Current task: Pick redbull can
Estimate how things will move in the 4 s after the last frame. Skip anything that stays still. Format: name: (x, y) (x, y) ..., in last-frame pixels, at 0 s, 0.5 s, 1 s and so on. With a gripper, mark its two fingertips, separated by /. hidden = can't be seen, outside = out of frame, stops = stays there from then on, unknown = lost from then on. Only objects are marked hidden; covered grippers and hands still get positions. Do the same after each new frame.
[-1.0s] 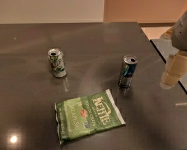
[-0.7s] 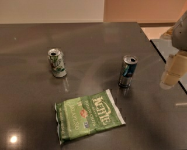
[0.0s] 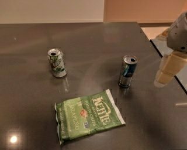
blue and silver Red Bull can: (128, 71) (128, 71) (128, 71) (128, 71) (128, 71) (127, 72) (128, 67) (129, 60) (131, 53)
robot gripper: (158, 85)/(156, 38) (147, 85)/(147, 42) (138, 86)/(140, 45) (133, 86)/(136, 47) (129, 86)/(133, 49) (124, 78)/(127, 56) (123, 70)/(126, 53) (125, 61)/(128, 44) (127, 52)/(130, 35)

